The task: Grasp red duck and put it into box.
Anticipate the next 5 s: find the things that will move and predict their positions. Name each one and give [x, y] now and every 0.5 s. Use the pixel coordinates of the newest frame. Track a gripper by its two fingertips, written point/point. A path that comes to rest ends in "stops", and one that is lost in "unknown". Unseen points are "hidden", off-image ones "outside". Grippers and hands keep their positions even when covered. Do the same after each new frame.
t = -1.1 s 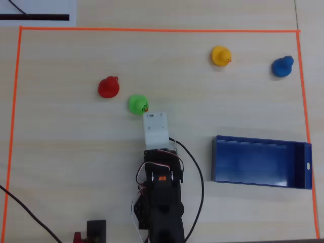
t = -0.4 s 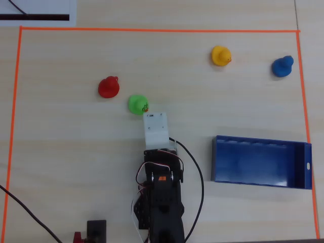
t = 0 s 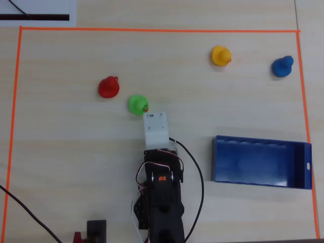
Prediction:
red duck: [109, 87] [109, 87] [109, 87] [109, 87] [109, 87] [109, 87] [109, 87] [109, 87] [110, 87] [111, 87] [121, 81]
gripper: [160, 151]/[160, 151] [160, 151]/[160, 151] [160, 151]/[160, 151] [159, 151]/[159, 151] [128, 90]/[116, 92] [114, 77]/[94, 81] [116, 71]/[95, 74] [126, 71]/[106, 72] [123, 85]/[103, 87] [123, 77]/[107, 78] [123, 78]/[119, 79]

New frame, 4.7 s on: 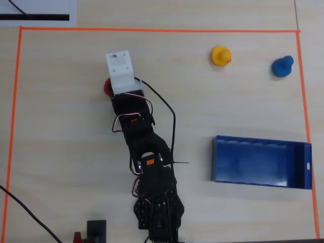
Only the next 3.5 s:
red duck: [114, 87] [126, 78] [235, 115] [296, 142] [283, 156] [278, 168] [276, 176] [276, 176]
gripper: [123, 79]/[116, 80] [132, 71]/[127, 71] [240, 67]/[236, 63] [298, 170]/[297, 166] [289, 167]/[287, 163] [292, 160]/[285, 147] [240, 97]/[240, 97] [155, 147]/[155, 147]

